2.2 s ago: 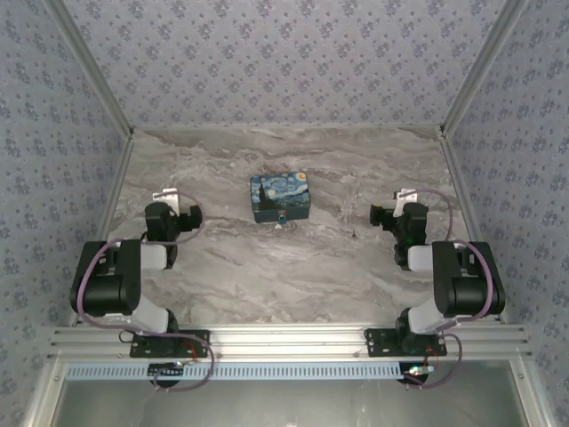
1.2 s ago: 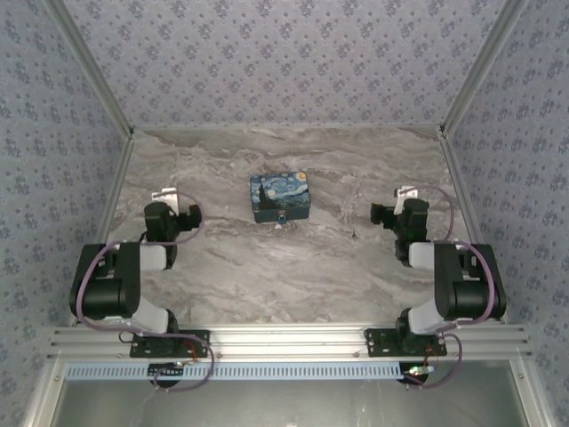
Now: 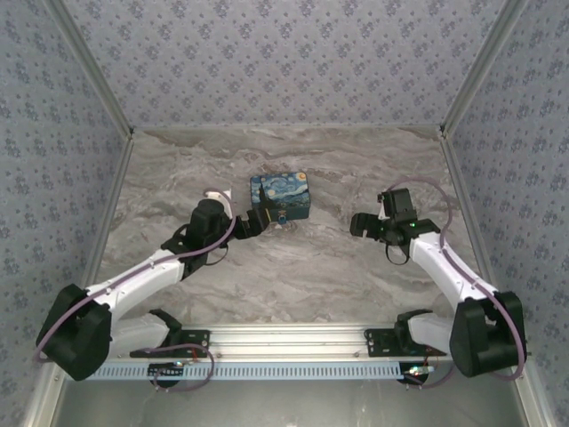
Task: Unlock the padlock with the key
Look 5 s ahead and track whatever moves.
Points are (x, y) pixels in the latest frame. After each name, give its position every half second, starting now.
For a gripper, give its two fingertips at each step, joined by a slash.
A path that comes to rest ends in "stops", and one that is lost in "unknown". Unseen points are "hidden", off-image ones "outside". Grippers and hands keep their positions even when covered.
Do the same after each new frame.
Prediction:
small metal key: (354, 235) hidden hidden hidden hidden (319, 208) (314, 208) (311, 208) (312, 207) (316, 202) (304, 205)
robot's left gripper: (242, 218)/(266, 213) (242, 217)/(266, 212) (239, 216)/(263, 210) (238, 217)/(263, 211) (237, 218)/(262, 212) (254, 204)/(272, 198) (293, 196)/(304, 193) (304, 195)/(310, 194) (309, 194)/(309, 194) (298, 189)/(298, 189) (299, 193)/(299, 193)
robot's right gripper: (356, 225)/(385, 231) (351, 229)/(367, 232) (354, 234)/(362, 236) (355, 236)/(359, 237) (350, 235)/(350, 236) (333, 215)/(334, 215) (317, 206)/(317, 206) (314, 208)/(314, 208) (314, 208)/(314, 208) (319, 200)/(326, 201) (299, 212)/(304, 205)

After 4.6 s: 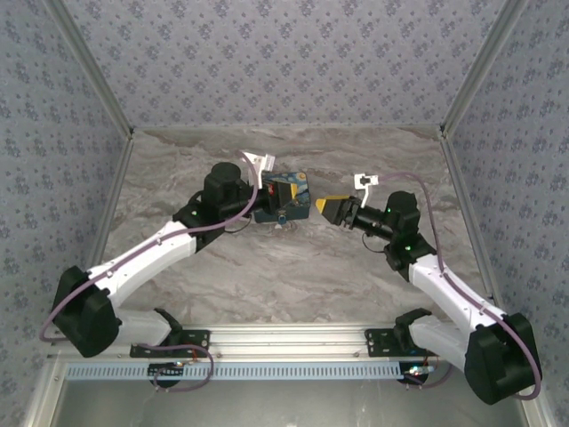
blue Starry Night box: (280, 197) (280, 197) (280, 197) (280, 197) (280, 197) (280, 197) (280, 197) (282, 197) (291, 200) (301, 206) (302, 206)
small metal key: (315, 202) (301, 206) (296, 207) (296, 206) (282, 199) hidden hidden hidden hidden hidden (271, 222)
robot's left gripper: (296, 188)/(296, 188) (299, 193)/(299, 193) (300, 193)/(300, 193) (299, 193)/(299, 193) (273, 184)/(288, 189) (255, 192)/(279, 194) (294, 192)/(317, 199) (297, 200)/(318, 208) (302, 209)/(321, 219) (299, 214)/(319, 224) (252, 213)/(271, 215)
robot's right gripper: (317, 202)/(324, 200) (297, 214)/(301, 208) (296, 212)/(298, 208) (297, 209)/(298, 208) (305, 211)/(305, 211) (348, 221)/(348, 221) (363, 230)/(364, 230) (365, 233)/(366, 234) (365, 234)/(366, 234) (358, 234)/(358, 234) (331, 218)/(331, 218)

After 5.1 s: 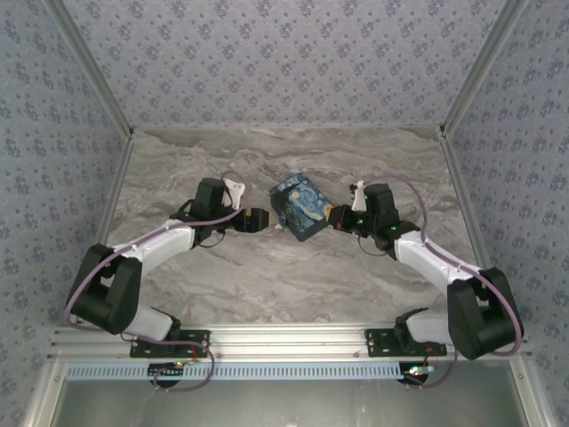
small metal key: (271, 222) (277, 223) (278, 223) (277, 225) (277, 226) (277, 227) (276, 229) (276, 234) hidden hidden hidden
robot's left gripper: (251, 215)/(269, 217) (262, 219)/(276, 221) (262, 217)/(275, 219) (260, 218)/(274, 220) (257, 225)/(272, 228) (257, 225)/(272, 229) (257, 227)/(272, 231) (257, 230)/(272, 234) (266, 234)/(282, 241) (267, 235)/(282, 243) (272, 230)/(286, 237)
robot's right gripper: (328, 216)/(328, 216) (314, 199)/(315, 199) (286, 190)/(287, 190) (280, 191)/(281, 191) (275, 198)/(275, 198) (274, 197)/(275, 198) (269, 203)/(270, 203) (269, 211)/(269, 211) (276, 206)/(276, 206) (296, 205)/(296, 205) (295, 211)/(295, 211)

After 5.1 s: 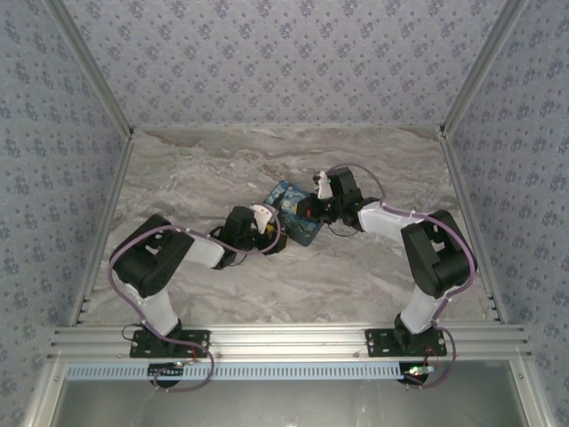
robot's left gripper: (273, 229)/(286, 237) (277, 228)/(288, 234) (282, 231)/(289, 235) (283, 233)/(288, 236) (287, 234)/(292, 235) (292, 233)/(297, 233) (298, 235)/(302, 234) stops
robot's right gripper: (295, 211)/(295, 212) (294, 212)/(294, 213) (294, 213)/(294, 213) (299, 210)/(300, 210) (314, 228)/(314, 228) (319, 248)/(320, 248) (315, 248)/(316, 248) (313, 250)/(313, 249) (311, 246)/(312, 246) (311, 242)/(311, 242) (311, 239)/(311, 239)

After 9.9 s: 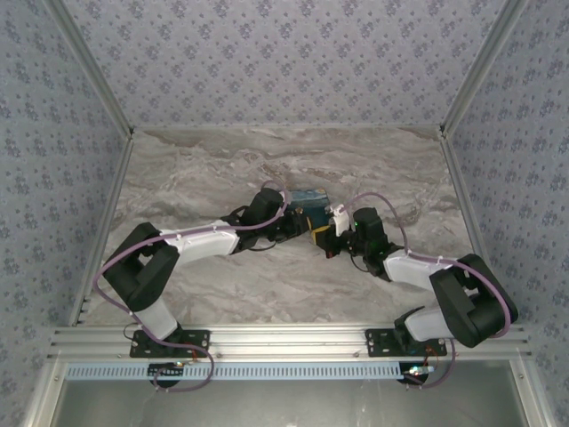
robot's left gripper: (304, 229)/(309, 227) (304, 228)/(308, 226) (302, 227)/(307, 225) (301, 224)/(305, 222) (298, 225)/(303, 223) (296, 229)/(301, 227) (297, 230)/(301, 228) (295, 231)/(299, 229) (294, 233)/(298, 231) stops
robot's right gripper: (313, 233)/(313, 233) (311, 233)/(311, 232) (310, 230)/(310, 230) (308, 227)/(308, 227) (306, 230)/(306, 230) (304, 234)/(305, 234) (305, 234)/(306, 234) (305, 238)/(305, 238) (304, 240)/(305, 240) stops

